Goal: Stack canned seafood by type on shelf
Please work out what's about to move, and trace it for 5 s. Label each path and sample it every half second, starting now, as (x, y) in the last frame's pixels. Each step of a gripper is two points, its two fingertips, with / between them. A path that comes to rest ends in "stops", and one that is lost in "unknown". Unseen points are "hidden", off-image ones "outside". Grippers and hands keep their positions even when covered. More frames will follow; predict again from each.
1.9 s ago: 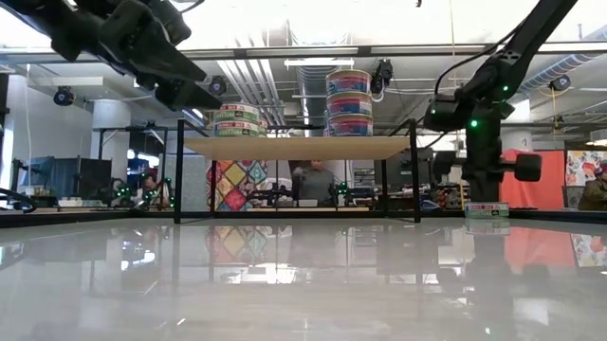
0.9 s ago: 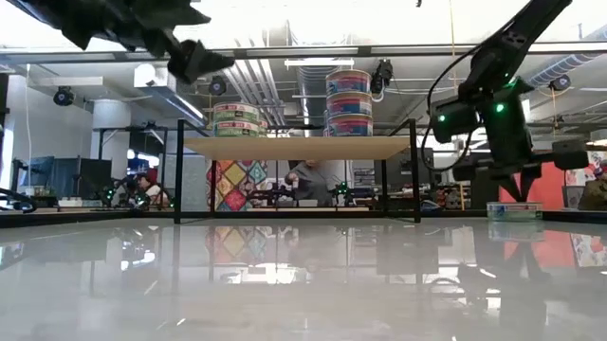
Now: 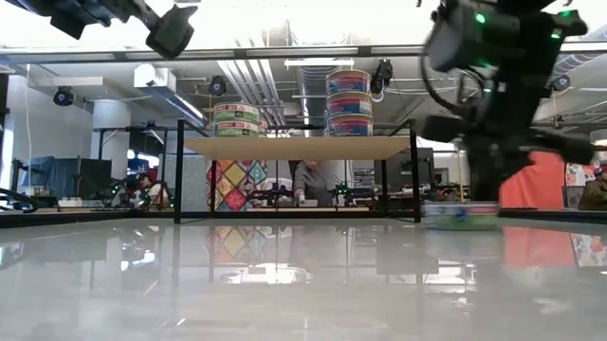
green Bumble Bee tuna can: (461, 216) (353, 220) (353, 220) (331, 220) (309, 221) stops
robot's left gripper: (194, 7)/outside (208, 54)/outside (235, 104)/(198, 48) (207, 154)/(222, 144) (212, 144)/(226, 146) (217, 143)/(225, 139) (219, 142)/(201, 115) (221, 147)/(198, 136) (246, 186)/(223, 192) (248, 190)/(221, 200) (241, 196)/(212, 204)
robot's right gripper: (481, 209)/(482, 209) (329, 151)/(330, 151) (389, 172)/(392, 170) (374, 209)/(375, 209) (369, 203)/(369, 203) (365, 186)/(362, 182) (365, 181)/(358, 174) (373, 186)/(365, 178) (356, 167)/(351, 164) stops

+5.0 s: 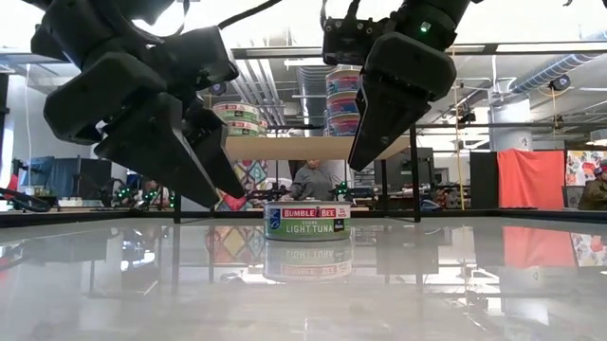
green Bumble Bee tuna can: (307, 221) (307, 221) (307, 221) (307, 221) (307, 221) (308, 221) (311, 222) (308, 221) (300, 222) (293, 223) (293, 222)
robot's left gripper: (241, 196)/(212, 204) (237, 195)/(218, 203) (238, 195)/(218, 202) (241, 194)/(213, 204) (265, 203)/(250, 214) (287, 219)/(279, 235) (297, 223)/(285, 237) (301, 220)/(288, 232) (300, 222)/(287, 232) (296, 224)/(284, 235) (299, 221)/(292, 231)
robot's right gripper: (356, 168)/(353, 165) (356, 168)/(353, 165) (356, 168)/(353, 165) (356, 168)/(353, 165) (381, 185)/(367, 181) (383, 240)/(367, 224) (380, 224)/(368, 204) (340, 230)/(337, 210) (355, 225)/(347, 205) (333, 225)/(329, 202) (348, 221)/(341, 198)

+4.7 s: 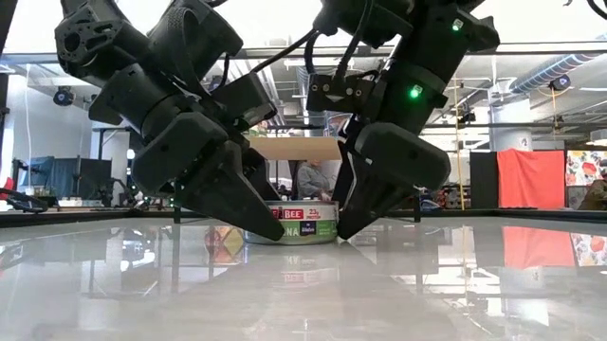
green Bumble Bee tuna can: (291, 223) (294, 222) (296, 222) (299, 222) (298, 210) (297, 198) (287, 169) (242, 70) (234, 55) (237, 81) (241, 92)
robot's left gripper: (297, 223)/(286, 234) (300, 221)/(291, 230) (295, 225)/(285, 236) (296, 223)/(291, 233) (295, 224)/(288, 234) (301, 195)/(296, 194) (295, 190)/(286, 185) (260, 97)/(233, 58) (233, 73)/(234, 53) (233, 101)/(240, 95) (234, 100)/(242, 92)
robot's right gripper: (331, 232)/(328, 208) (354, 219)/(349, 198) (335, 239)/(332, 214) (365, 234)/(359, 210) (336, 219)/(332, 203) (364, 167)/(360, 163) (374, 143)/(369, 144) (373, 140)/(371, 142) (340, 125)/(348, 133) (339, 126)/(349, 135) (346, 126)/(353, 134)

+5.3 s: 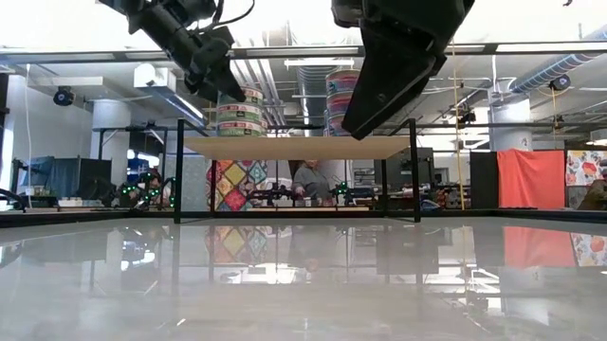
robot's left gripper: (234, 108)/(243, 100) (234, 108)/(242, 101) (233, 109)/(242, 101) (232, 110)/(241, 102) (231, 111)/(240, 102) (233, 110)/(241, 101) (233, 110)/(241, 101) (232, 109)/(240, 100) (230, 98)/(237, 89) (223, 85)/(232, 75) (209, 76)/(216, 62)
robot's right gripper: (349, 129)/(356, 137) (354, 136)/(360, 142) (354, 136)/(360, 142) (300, 68)/(309, 69) (247, 28)/(269, 21) (256, 59)/(260, 60) (239, 90)/(239, 90) (239, 98)/(240, 98) (243, 103)/(244, 103) (246, 106)/(246, 106) (240, 93)/(240, 93)

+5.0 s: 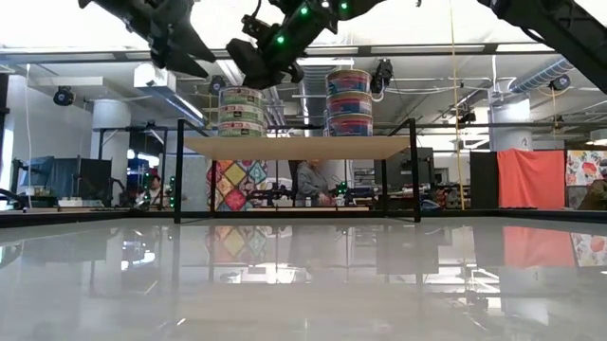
robot's left gripper: (209, 76)/(216, 62) (197, 83)/(214, 66) (196, 82)/(216, 64) (203, 92)/(219, 76) (207, 90)/(211, 65) (197, 67)/(180, 29) (191, 62)/(171, 22) (184, 67)/(160, 29) (172, 66)/(146, 25) (152, 29)/outside (158, 60)/(132, 24)
robot's right gripper: (240, 93)/(240, 93) (226, 17)/(227, 17) outside outside outside outside/(303, 0) (396, 54)/(396, 54) (409, 83)/(409, 83) (453, 92)/(453, 92) (467, 94)/(467, 94) (468, 102)/(468, 102)

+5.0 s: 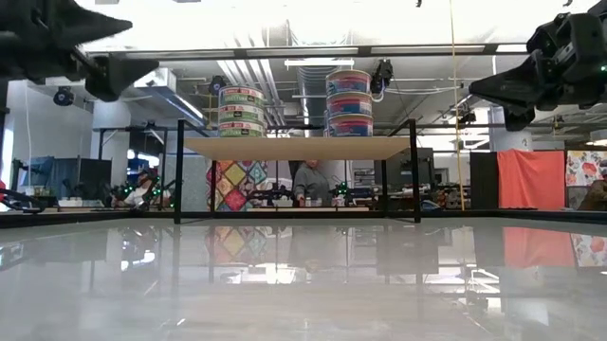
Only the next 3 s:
robot's left gripper: (158, 60)/(132, 24) (161, 91)/(134, 63) (161, 93)/(136, 70) (163, 98)/(137, 76) stops

